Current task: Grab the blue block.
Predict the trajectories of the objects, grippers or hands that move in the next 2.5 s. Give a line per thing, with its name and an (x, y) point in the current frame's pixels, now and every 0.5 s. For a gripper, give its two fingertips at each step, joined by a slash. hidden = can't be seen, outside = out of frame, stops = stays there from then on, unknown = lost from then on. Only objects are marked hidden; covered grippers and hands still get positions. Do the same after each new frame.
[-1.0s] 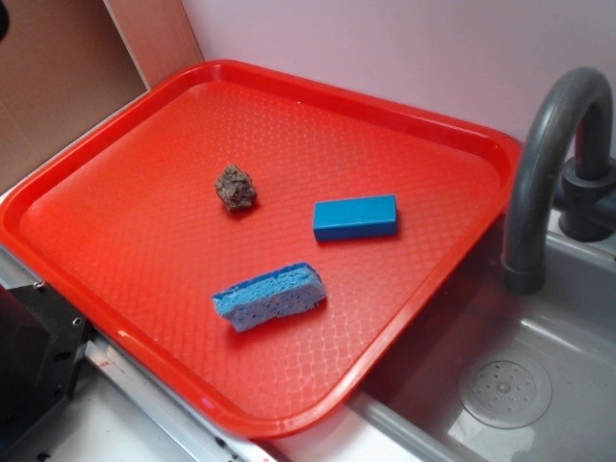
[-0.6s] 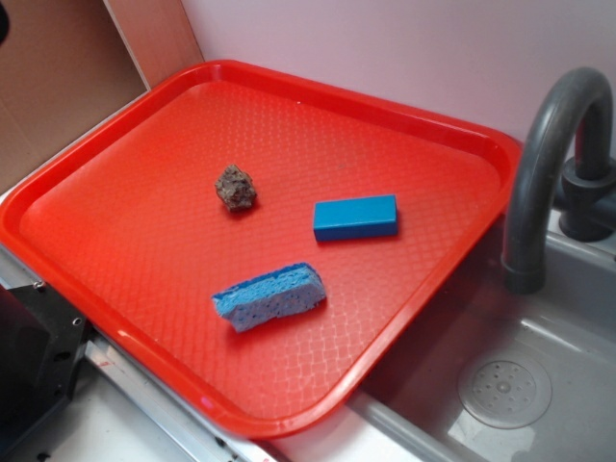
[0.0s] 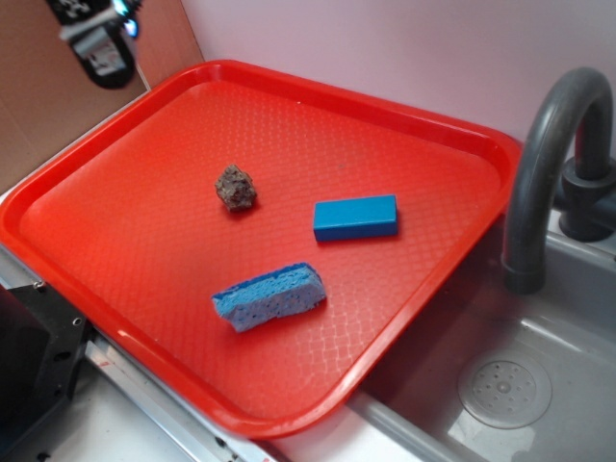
blue rectangular block: (355, 218) (355, 218) (355, 218) (355, 216) (353, 211) (340, 216)
robot's right gripper: (150, 43)/(149, 73) (280, 84)/(275, 134) (348, 152)/(350, 204) (369, 202)/(369, 252) (376, 211)/(376, 249) (348, 197)/(353, 232)

